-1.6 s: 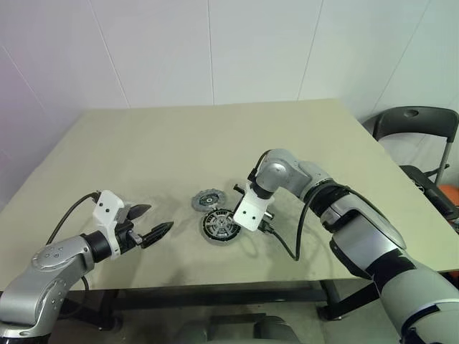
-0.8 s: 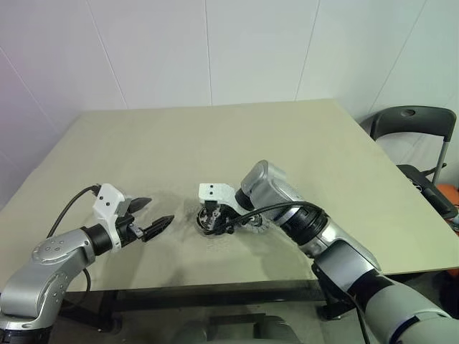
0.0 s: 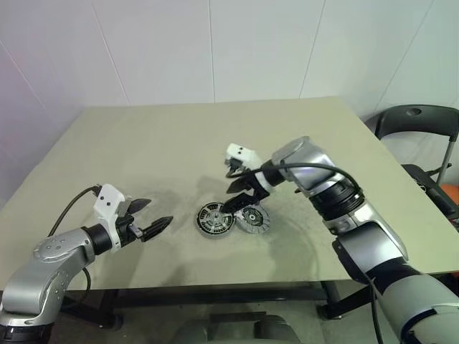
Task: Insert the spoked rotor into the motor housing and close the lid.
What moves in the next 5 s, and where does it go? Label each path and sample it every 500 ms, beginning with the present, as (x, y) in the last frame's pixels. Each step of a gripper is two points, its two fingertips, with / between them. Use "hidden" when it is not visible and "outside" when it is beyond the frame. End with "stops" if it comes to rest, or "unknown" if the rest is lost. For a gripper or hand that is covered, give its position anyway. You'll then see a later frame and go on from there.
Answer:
round grey motor lid: (252, 219) (252, 218) (252, 217) (251, 216) (249, 215) (248, 211) (247, 206) (235, 212) (217, 227) stops
left gripper: (151, 199)/(174, 216) (152, 198)/(175, 215) (154, 197)/(176, 214) (154, 196)/(176, 212) (154, 193)/(176, 211) (156, 192)/(178, 209) (154, 191)/(176, 207) (147, 189)/(170, 206) (143, 188)/(167, 204) (145, 190)/(168, 206) (146, 192)/(169, 208)
right gripper: (226, 192)/(219, 211) (236, 204)/(236, 218) (245, 216)/(254, 226) (251, 223)/(264, 230) (250, 222)/(263, 229) (246, 207)/(258, 222) (240, 194)/(252, 210) (219, 194)/(227, 203) (204, 200)/(202, 212) (219, 200)/(212, 226) (218, 210)/(214, 237)

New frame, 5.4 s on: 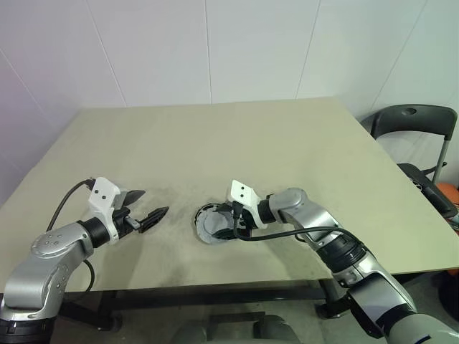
round grey motor lid: (216, 226) (213, 219) (211, 216) stops
left gripper: (146, 191)/(169, 207) (146, 191)/(169, 207) (146, 191)/(169, 207) (146, 192)/(169, 208) (147, 194)/(170, 210) (161, 200)/(175, 211) (186, 209)/(188, 211) (197, 206)/(199, 209) (199, 208)/(201, 210) (198, 208)/(200, 210) (194, 208)/(196, 210)
right gripper: (215, 209)/(212, 235) (214, 204)/(209, 226) (212, 201)/(206, 223) (210, 201)/(205, 223) (211, 201)/(206, 223) (211, 201)/(206, 223) (211, 201)/(206, 224) (211, 201)/(206, 224) (214, 197)/(208, 219) (228, 188)/(218, 202) (233, 213)/(238, 216)

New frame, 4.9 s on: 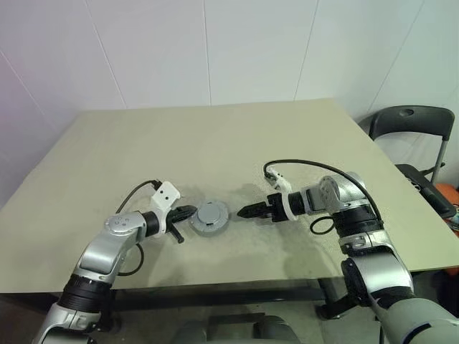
left gripper: (195, 207)/(197, 209) (189, 209)/(191, 212) (180, 209)/(182, 211) (157, 206)/(160, 208) (156, 210)/(159, 212) (155, 215)/(158, 217) (154, 214)/(157, 216) (153, 212)/(156, 214) (157, 212)/(160, 214) (159, 210)/(162, 212) (179, 199)/(181, 200)
right gripper: (237, 213)/(239, 215) (218, 213)/(233, 220) (212, 210)/(223, 217) (217, 188)/(211, 214) (213, 194)/(208, 218) (209, 200)/(204, 223) stops

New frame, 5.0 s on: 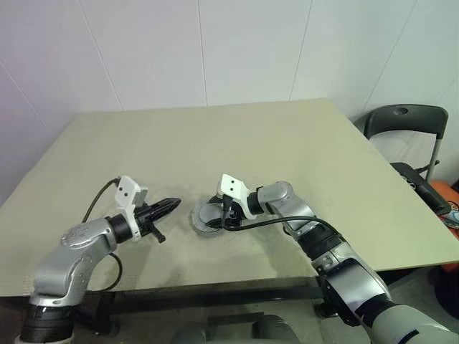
round motor housing with spoked rotor: (210, 220) (210, 220) (210, 220) (210, 220) (210, 220) (210, 220) (208, 220) (205, 218) (201, 216) (196, 202) (192, 188)
round grey motor lid: (210, 216) (210, 216) (210, 216) (210, 216) (210, 216) (209, 216) (208, 216) (205, 214) (200, 212) (196, 198) (191, 185)
left gripper: (179, 199)/(181, 200) (192, 205)/(194, 208) (195, 213)/(197, 215) (195, 213)/(197, 215) (196, 213)/(198, 215) (195, 214)/(197, 216) (193, 216)/(193, 218) (186, 214)/(183, 218) (171, 203)/(168, 209) (169, 197)/(169, 205) (168, 191)/(170, 201)
right gripper: (208, 201)/(204, 224) (207, 202)/(204, 224) (209, 201)/(204, 224) (212, 199)/(209, 221) (216, 206)/(226, 217) (214, 211)/(229, 223) (215, 209)/(225, 221) (215, 210)/(221, 219) (212, 207)/(217, 216) (209, 193)/(214, 202) (206, 180)/(210, 189)

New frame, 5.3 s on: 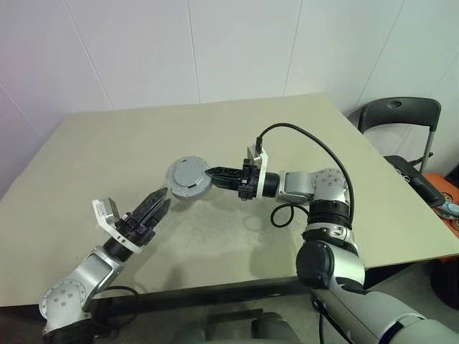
round motor housing with spoked rotor: (189, 180) (180, 187) (179, 192) (176, 197) (158, 193) (131, 191) (124, 202) (127, 209) (131, 212) (137, 212) (137, 213)
round grey motor lid: (189, 176) (180, 185) (179, 191) (176, 195) (157, 191) (130, 188) (123, 198) (127, 205) (131, 208) (136, 209) (136, 210)
left gripper: (167, 188)/(171, 199) (169, 183)/(171, 197) (174, 185)/(175, 201) (169, 189)/(171, 204) (151, 185)/(154, 200) (123, 181)/(128, 195) (116, 191)/(122, 203) (120, 198)/(124, 209) (129, 202)/(125, 211) (139, 210)/(153, 210) (147, 203)/(174, 204)
right gripper: (204, 171)/(208, 181) (196, 178)/(202, 188) (195, 182)/(202, 192) (193, 183)/(199, 192) (202, 187)/(210, 193) (217, 189)/(214, 211) (220, 193)/(216, 220) (221, 193)/(218, 221) (222, 193)/(220, 221) (228, 190)/(224, 217) (240, 187)/(235, 212)

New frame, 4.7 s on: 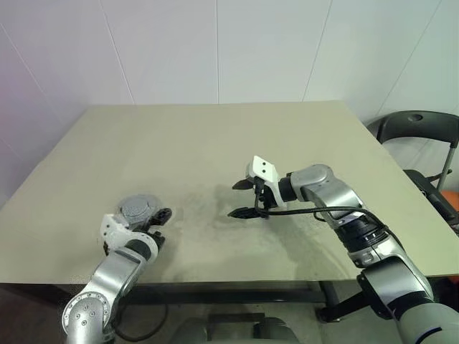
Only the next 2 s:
left gripper: (143, 214)/(171, 210) (149, 196)/(175, 200) (143, 182)/(168, 191) (132, 170)/(159, 181) (128, 166)/(155, 177)
right gripper: (232, 188)/(227, 215) (245, 186)/(239, 210) (249, 185)/(241, 209) stops

